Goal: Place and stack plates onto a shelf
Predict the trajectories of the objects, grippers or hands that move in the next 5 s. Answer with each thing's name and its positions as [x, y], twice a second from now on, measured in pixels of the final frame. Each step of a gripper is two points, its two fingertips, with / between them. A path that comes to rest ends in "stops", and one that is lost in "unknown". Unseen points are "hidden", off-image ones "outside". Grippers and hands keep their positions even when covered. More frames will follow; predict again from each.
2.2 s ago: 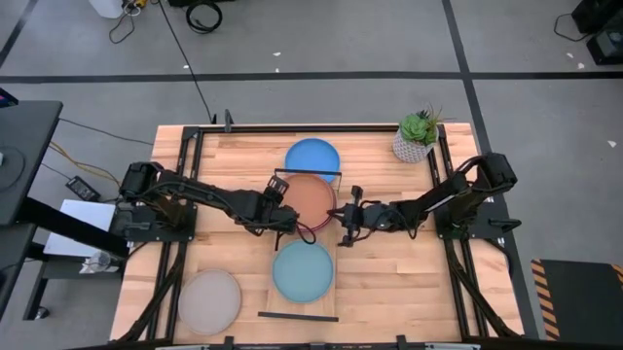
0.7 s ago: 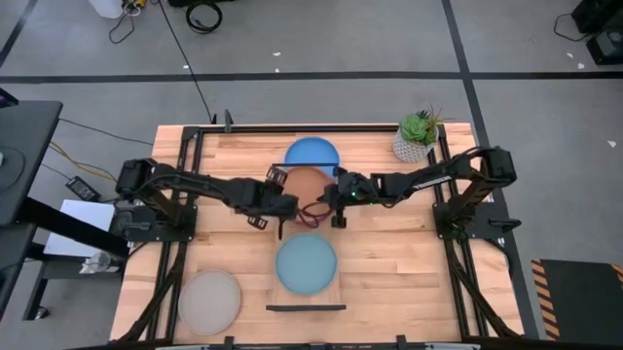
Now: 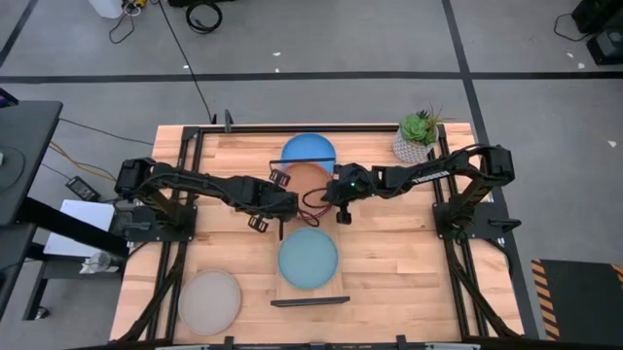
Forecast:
robot's left gripper: [280, 195]/[277, 203] [280, 193]/[277, 202] [273, 191]/[271, 200] [275, 186]/[273, 195] [267, 182]/[266, 191] [263, 183]/[262, 191] [273, 179]/[270, 187] [277, 182]/[271, 191] [281, 180]/[273, 189] [286, 188]/[280, 193] [283, 193]/[282, 195]
robot's right gripper: [321, 201]/[321, 200] [314, 197]/[314, 197] [317, 197]/[317, 197] [309, 202]/[309, 202] [314, 194]/[314, 194] [322, 195]/[321, 195] [321, 197]/[321, 197] [320, 198]/[320, 197] [319, 198]/[319, 198] [319, 199]/[319, 199] [327, 190]/[327, 189]

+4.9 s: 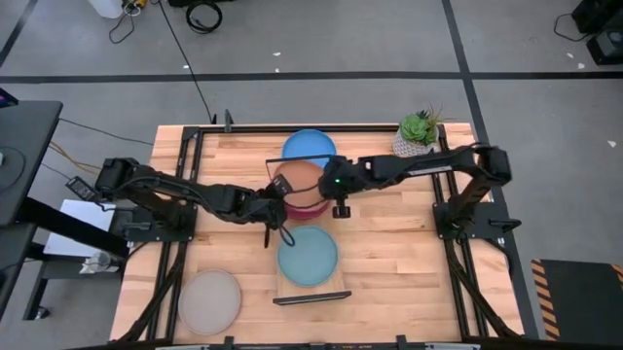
terracotta plate: [302, 185] [305, 239] [303, 256] [309, 255] stops
grey plate: [209, 301] [209, 301] [209, 301] [209, 301] [209, 301] [204, 299] [199, 304] [196, 307] [195, 307] [196, 308] [208, 295]
robot's left gripper: [283, 191]/[282, 193] [283, 239]/[281, 241] [284, 255]/[279, 259] [282, 253]/[276, 265] [238, 263]/[238, 272] [230, 267]/[230, 276] [224, 275]/[225, 282] [239, 299]/[243, 304] [226, 311]/[233, 316] [220, 316]/[228, 321] [227, 317]/[227, 317]
robot's right gripper: [323, 193]/[323, 192] [349, 182]/[349, 181] [351, 188]/[351, 187] [348, 200]/[348, 200] [345, 212]/[345, 211] [343, 216]/[343, 215] [343, 216]/[343, 215] [343, 216]/[343, 215] [341, 208]/[341, 208] stops

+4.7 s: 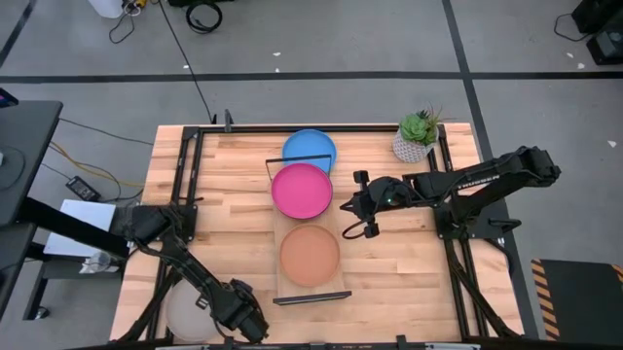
grey plate: [197, 309] [216, 286] [252, 269] [276, 262] [300, 256] [310, 254] [311, 255] [311, 255] stops
robot's left gripper: [221, 318]/[225, 321] [234, 310]/[235, 310] [239, 297]/[239, 298] [263, 253]/[262, 253] [278, 249]/[277, 249] [281, 255]/[279, 255] [285, 253]/[278, 258] [291, 256]/[285, 261] [286, 251]/[281, 257] [286, 215]/[284, 222] [281, 202]/[280, 209]
robot's right gripper: [340, 209]/[340, 208] [340, 208]/[340, 207] [340, 208]/[340, 207] [339, 203]/[339, 202] [341, 204]/[341, 203] [342, 203]/[342, 202] [342, 203]/[342, 202] [342, 203]/[342, 202] [346, 199]/[346, 198] [343, 191]/[343, 190] [341, 177]/[342, 176]

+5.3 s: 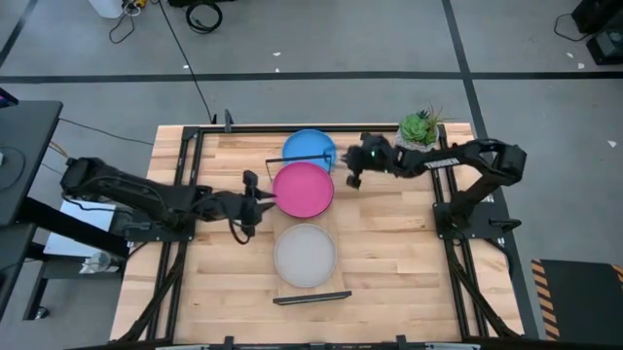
grey plate: [306, 255] [306, 255] [306, 258] [307, 268] [308, 269] [308, 269] [308, 269] [308, 265] stops
blue plate: [309, 154] [309, 152] [312, 152] [323, 150] [332, 148] [333, 178] [335, 208] [319, 199] [304, 193] stops
pink plate: [303, 190] [303, 190] [304, 193] [310, 200] [310, 201] [310, 201] [310, 201] [309, 197] [304, 195] stops
wooden shelf with black handles: [306, 227] [306, 227] [306, 230] [309, 239] [309, 240] [309, 240] [309, 240] [309, 235] stops
robot's left gripper: [277, 197]/[276, 204] [261, 181]/[264, 188] [258, 183]/[261, 190] [259, 186]/[262, 194] [261, 187]/[264, 195] [262, 187]/[264, 195] [262, 192]/[262, 200] [259, 183]/[261, 191] [256, 186]/[258, 193] [253, 201]/[254, 208] [265, 195]/[266, 202]
robot's right gripper: [340, 160]/[341, 157] [330, 154]/[334, 146] [333, 150]/[337, 145] [338, 139]/[338, 139] [356, 101]/[356, 100] [336, 149]/[336, 149] [348, 190]/[348, 190] [341, 186]/[342, 186] [329, 186]/[331, 187] [351, 189]/[353, 188] [351, 192]/[354, 191]

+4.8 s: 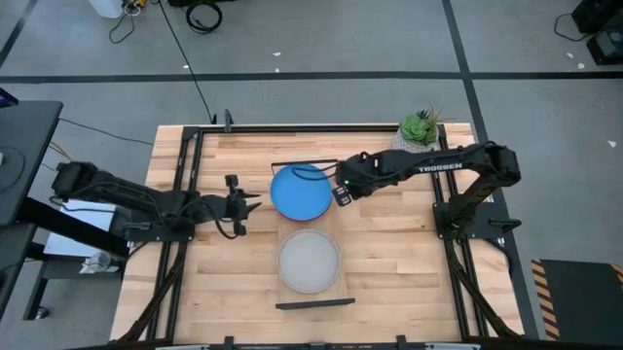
robot's left gripper: [261, 196]/[262, 203] [271, 194]/[272, 201] [272, 198]/[272, 205] [262, 203]/[262, 205] [253, 201]/[253, 201] [243, 207]/[243, 208] stops
robot's right gripper: [351, 190]/[353, 189] [352, 195]/[354, 193] [363, 201]/[363, 201] [376, 204]/[376, 204] [382, 195]/[382, 195] [388, 184]/[388, 184] stops

